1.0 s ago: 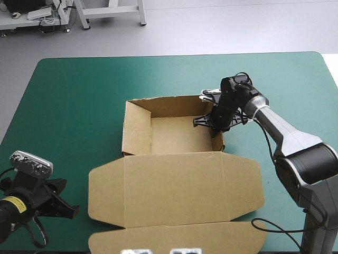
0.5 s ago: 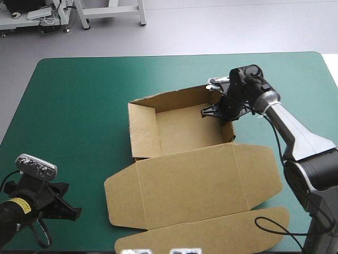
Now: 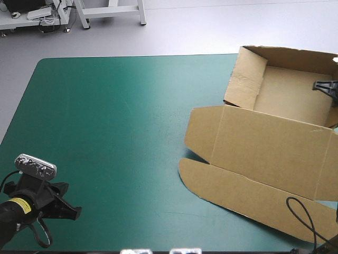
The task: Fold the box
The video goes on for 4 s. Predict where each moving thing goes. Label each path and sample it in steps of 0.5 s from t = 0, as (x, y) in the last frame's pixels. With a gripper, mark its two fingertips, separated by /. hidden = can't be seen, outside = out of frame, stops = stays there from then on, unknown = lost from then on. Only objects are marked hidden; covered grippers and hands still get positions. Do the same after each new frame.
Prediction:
brown cardboard box: (281, 142) (300, 152) (299, 156) (296, 158) stops
left gripper: (68, 185)/(81, 209) (66, 183)/(80, 208) (65, 183)/(79, 207) (65, 183)/(79, 207) (65, 184)/(79, 208) (65, 189)/(79, 215) (70, 203)/(82, 232) (74, 209)/(85, 238) (74, 210)/(86, 239)
right gripper: (333, 107)/(337, 108) outside outside outside outside (291, 126)/(306, 124) (272, 184)/(286, 172) (268, 208)/(285, 191) (268, 209)/(286, 193)

